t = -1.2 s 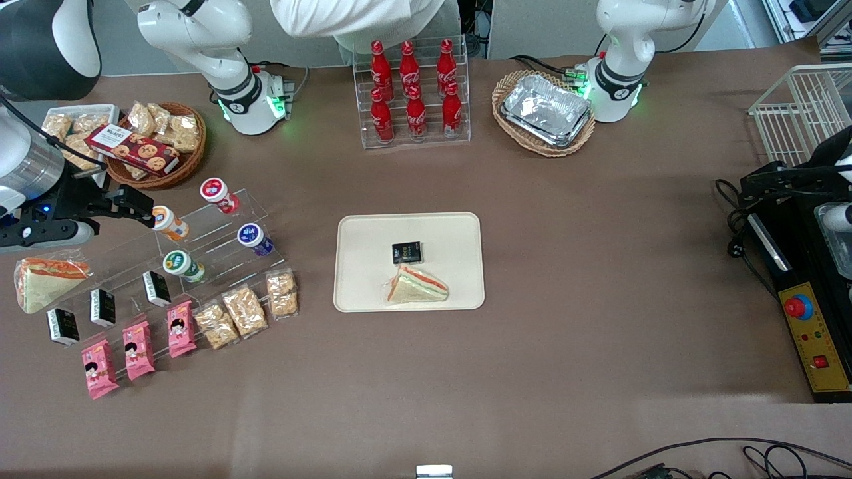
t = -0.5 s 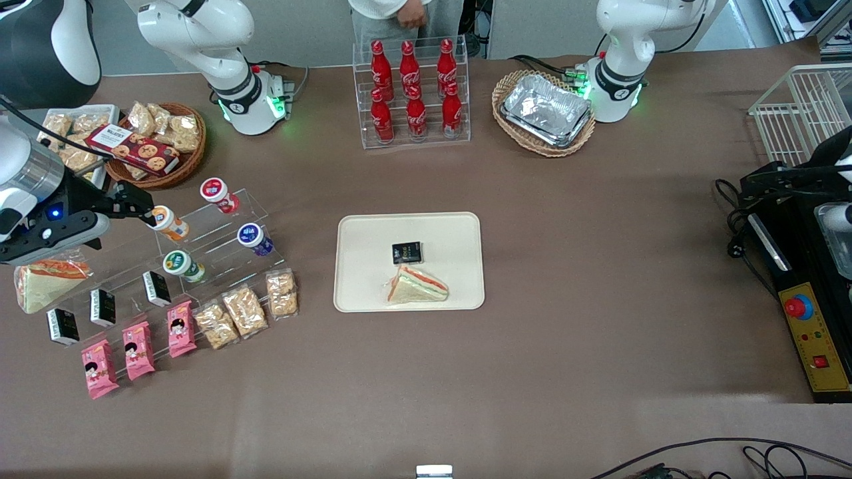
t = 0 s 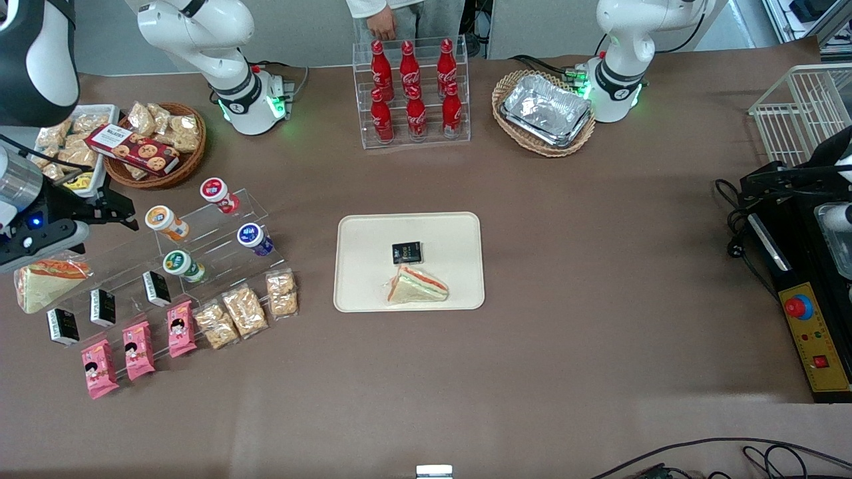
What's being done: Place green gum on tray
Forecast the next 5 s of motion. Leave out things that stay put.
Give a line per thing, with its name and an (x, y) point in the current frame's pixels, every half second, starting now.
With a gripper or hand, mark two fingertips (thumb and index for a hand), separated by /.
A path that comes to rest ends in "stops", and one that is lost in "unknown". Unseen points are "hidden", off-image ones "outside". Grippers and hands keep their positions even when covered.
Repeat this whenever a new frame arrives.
green-capped gum bottle: (184, 266) (184, 266) (184, 266) (184, 266) (185, 266) (186, 266) (174, 266) (168, 249) (171, 214) (251, 210) (328, 225)
human hand: (393, 31)/(385, 40) (386, 35)/(379, 46) (375, 38)/(368, 49) (377, 39)/(371, 50) (385, 38)/(378, 49) (392, 37)/(385, 48) (411, 29)/(405, 40) (422, 24)/(415, 36) outside outside outside
gripper: (87, 247)/(135, 226) (120, 265)/(163, 246) (146, 269)/(185, 253) (157, 266)/(195, 252) (161, 267)/(198, 253) (172, 267)/(195, 258) (168, 270)/(191, 261) (126, 251)/(152, 239) (133, 208)/(161, 199) (242, 188)/(270, 186) (320, 215)/(343, 218)

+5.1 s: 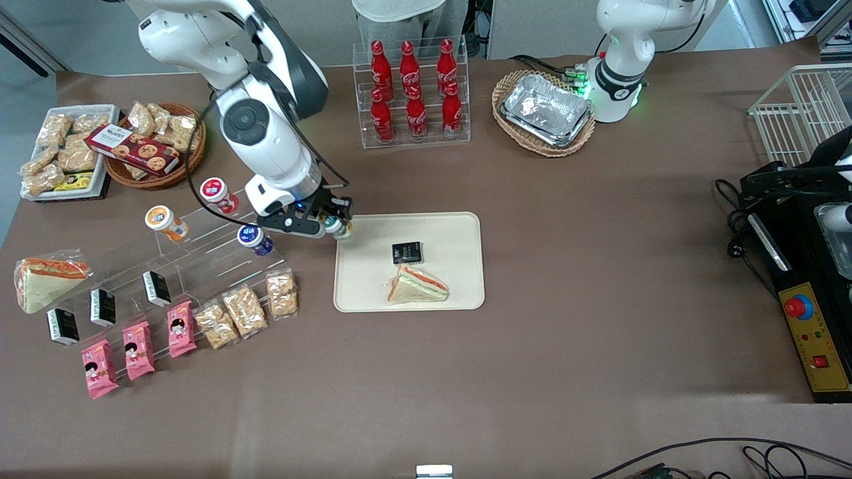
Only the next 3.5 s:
green-capped gum bottle: (337, 226) (344, 241) (356, 237) stops
gripper: (323, 217)/(346, 221) (331, 233)/(351, 237) (349, 228)/(368, 233) (344, 227)/(371, 234) (339, 228)/(370, 236) (327, 199)/(364, 207) (316, 168)/(361, 172) (211, 202)/(259, 194)

